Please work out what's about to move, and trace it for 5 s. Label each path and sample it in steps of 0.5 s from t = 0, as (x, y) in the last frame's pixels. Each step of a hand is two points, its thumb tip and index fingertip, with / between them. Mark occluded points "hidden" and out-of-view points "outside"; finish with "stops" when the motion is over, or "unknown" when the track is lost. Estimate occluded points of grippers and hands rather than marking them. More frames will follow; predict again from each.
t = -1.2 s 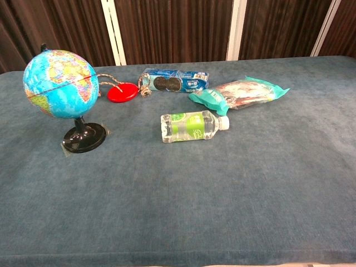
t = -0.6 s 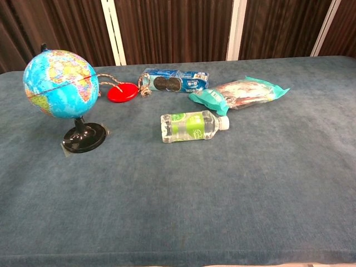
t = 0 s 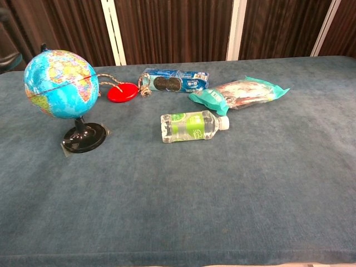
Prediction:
left robot hand: (21, 55)/(9, 13) (48, 67)/(39, 24) (50, 68)/(41, 27) (43, 70)/(33, 31) (35, 73)/(25, 36) (29, 76)/(19, 39) (31, 64)/(21, 25) (42, 54)/(32, 13) (67, 65)/(58, 25) (57, 69)/(48, 27) (51, 71)/(42, 29)

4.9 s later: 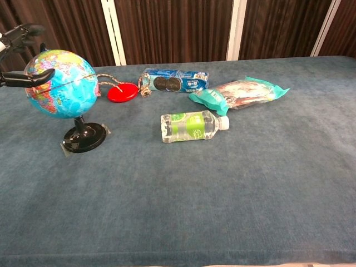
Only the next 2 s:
left robot hand: (54, 70)/(45, 29) (45, 72)/(34, 31) (32, 74)/(20, 36) (26, 80)/(14, 41) (15, 88)/(4, 48)

